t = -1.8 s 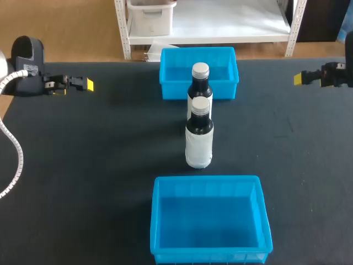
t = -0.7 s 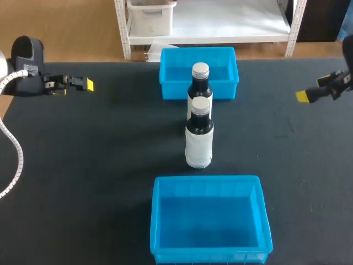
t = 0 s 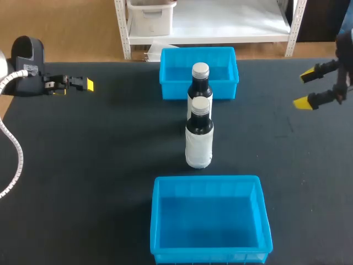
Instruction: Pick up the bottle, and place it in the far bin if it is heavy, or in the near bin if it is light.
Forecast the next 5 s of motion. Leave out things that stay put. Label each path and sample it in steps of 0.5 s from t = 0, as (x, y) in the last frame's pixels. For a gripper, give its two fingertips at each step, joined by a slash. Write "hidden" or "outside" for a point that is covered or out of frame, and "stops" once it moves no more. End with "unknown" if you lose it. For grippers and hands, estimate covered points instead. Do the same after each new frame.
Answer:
dark bottle with white label and cap: (199, 134) (199, 134) (199, 134) (199, 134) (199, 134) (199, 134) (199, 134) (199, 134) (199, 130) (200, 113) (198, 107)
robot's right gripper: (296, 104)/(301, 81) (270, 119)/(268, 93) (235, 130)/(235, 103) (214, 133)/(213, 106) (198, 132)/(199, 106) (195, 132)/(195, 107) (195, 129)/(195, 110) (194, 126)/(194, 113) (193, 121)/(193, 109) (193, 101)/(193, 88) (192, 97)/(192, 83)

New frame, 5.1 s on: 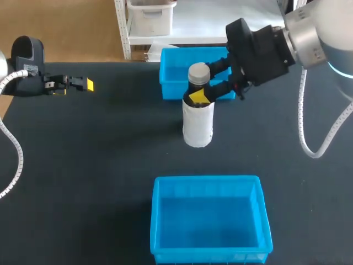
dark bottle with white label and cap: (198, 107) (191, 136) (187, 166) (186, 187) (184, 191) (185, 194) (185, 197) stops
robot's right gripper: (191, 97)/(191, 83) (184, 120)/(183, 103) (181, 165)/(179, 145) (179, 179)/(178, 161) (177, 183)/(176, 166) (177, 187)/(176, 171) (179, 193)/(177, 167) (207, 183)/(206, 151) (249, 134)/(252, 105) (241, 99)/(242, 74) (218, 91)/(218, 69)

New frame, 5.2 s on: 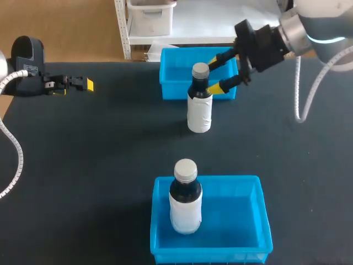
dark bottle with white label and cap: (200, 99) (200, 99) (200, 99) (200, 100) (202, 94) (207, 71) (204, 56) (201, 42) (194, 36) (181, 43) (180, 49)
robot's right gripper: (210, 91)/(208, 70) (198, 93)/(196, 72) (196, 94)/(195, 74) (196, 90)/(195, 80) (197, 83)/(196, 73) (202, 59)/(201, 48) (210, 48)/(209, 37) (206, 22)/(205, 11) (187, 25)/(186, 14) (176, 33)/(176, 22) (175, 40)/(176, 29)

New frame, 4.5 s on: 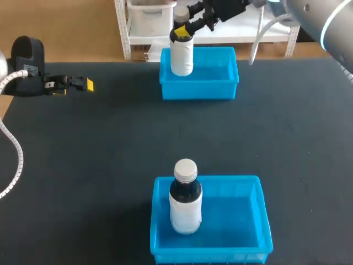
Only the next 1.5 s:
dark bottle with white label and cap: (181, 43) (180, 49) (179, 54) (180, 54)
robot's right gripper: (176, 33)/(176, 22) (175, 40)/(176, 29) (173, 45)/(175, 35) (173, 46)/(176, 36)

